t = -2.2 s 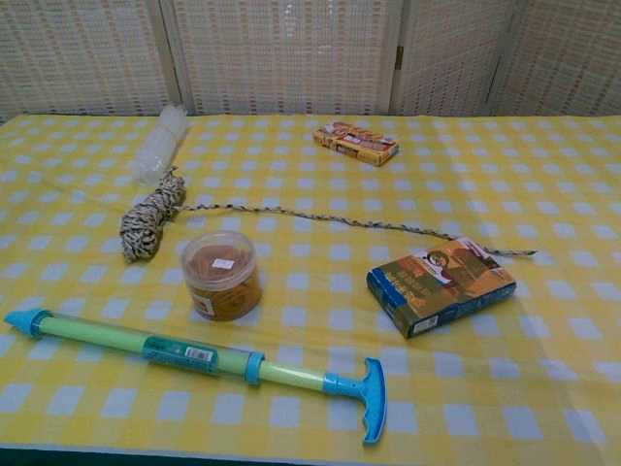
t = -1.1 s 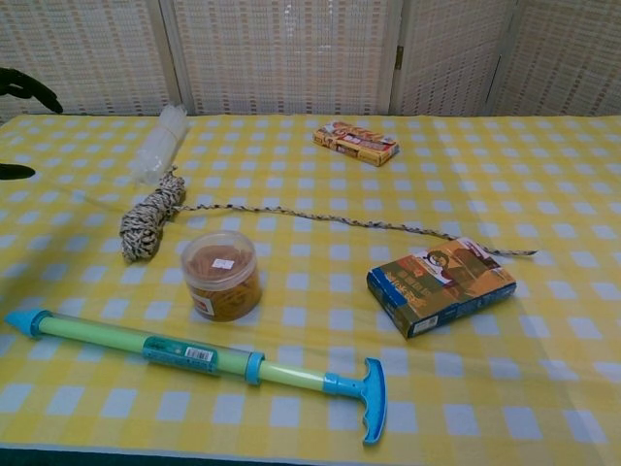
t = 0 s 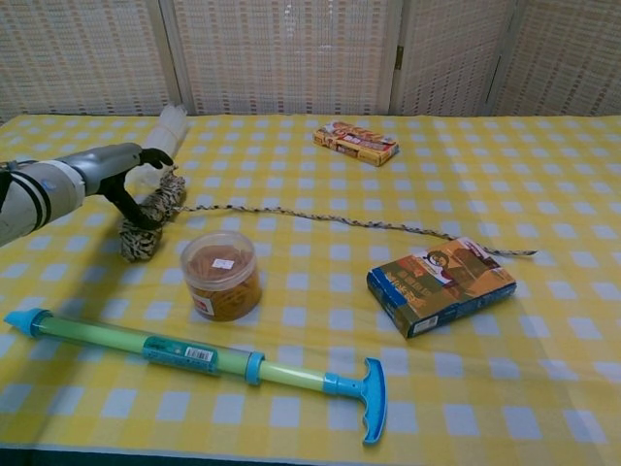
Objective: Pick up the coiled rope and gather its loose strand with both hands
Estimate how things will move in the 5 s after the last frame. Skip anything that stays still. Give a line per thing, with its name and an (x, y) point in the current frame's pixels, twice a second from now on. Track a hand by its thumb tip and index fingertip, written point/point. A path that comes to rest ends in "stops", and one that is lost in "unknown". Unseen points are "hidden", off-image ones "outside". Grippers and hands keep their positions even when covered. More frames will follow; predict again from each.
coiled speckled rope: (165, 214) (161, 212) (160, 211) (161, 211) (174, 207) (179, 204) (177, 206) (176, 207) (174, 209) (179, 197) (206, 160)
left robot hand: (160, 225)/(173, 163) (132, 233)/(139, 189) (126, 230)/(130, 197) (127, 226)/(131, 196) (142, 221)/(145, 190) (148, 218)/(150, 186) (145, 220)/(148, 189) (144, 221)/(146, 190) (144, 222)/(146, 191) (148, 210)/(149, 179) (174, 174)/(173, 140)
right robot hand: outside outside outside outside (607, 183)/(584, 151) (530, 191)/(515, 167) (442, 211)/(437, 196) (423, 226)/(420, 215) (413, 233)/(412, 226) (408, 224)/(408, 217) (395, 187)/(399, 179)

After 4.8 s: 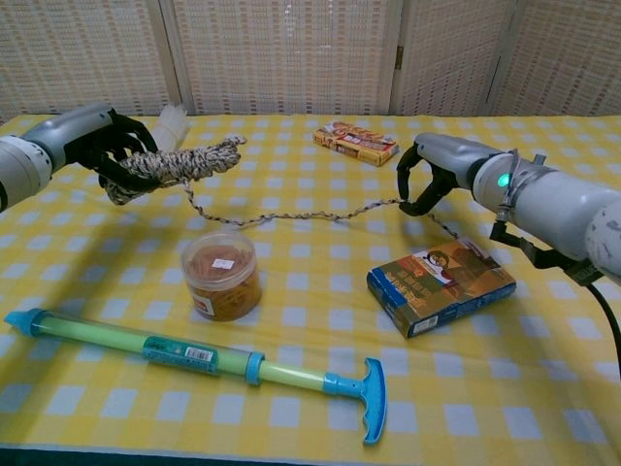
coiled speckled rope: (189, 171) (240, 139) (299, 153) (294, 154) (264, 114) (232, 42) (236, 29) (269, 60) (276, 119) (251, 147) (233, 122)
left robot hand: (157, 183)/(156, 151) (207, 154)/(206, 116) (267, 173)/(269, 131) (274, 175)/(269, 140) (253, 136)/(233, 110) (222, 60)/(192, 37) (233, 34)/(199, 9) (243, 87)/(232, 40) (242, 143)/(247, 94) (223, 167)/(229, 126) (213, 141)/(209, 104)
right robot hand: (401, 206)/(404, 198) (384, 149)/(389, 142) (323, 83)/(330, 74) (288, 23)/(297, 16) (296, 15)/(306, 13) (371, 77)/(382, 68) (351, 94)/(361, 86) (323, 82)/(331, 71) (298, 60)/(308, 50) (275, 48)/(287, 38) (261, 63)/(272, 54)

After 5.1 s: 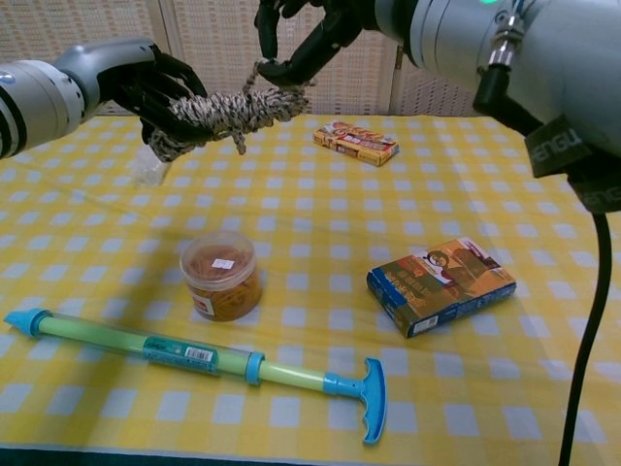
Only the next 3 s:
coiled speckled rope: (230, 115) (217, 90) (203, 74) (190, 66) (179, 60) (167, 51) (163, 50)
left robot hand: (212, 134)/(206, 97) (199, 112)/(189, 75) (184, 95)/(173, 60) (170, 85)/(158, 49) (159, 79)/(147, 39) (150, 71)/(137, 29) (146, 70)/(133, 26)
right robot hand: (259, 68)/(270, 58) (273, 85)/(281, 74) (333, 123)/(311, 41) (473, 161)/(430, 9) (606, 176)/(576, 15) outside outside

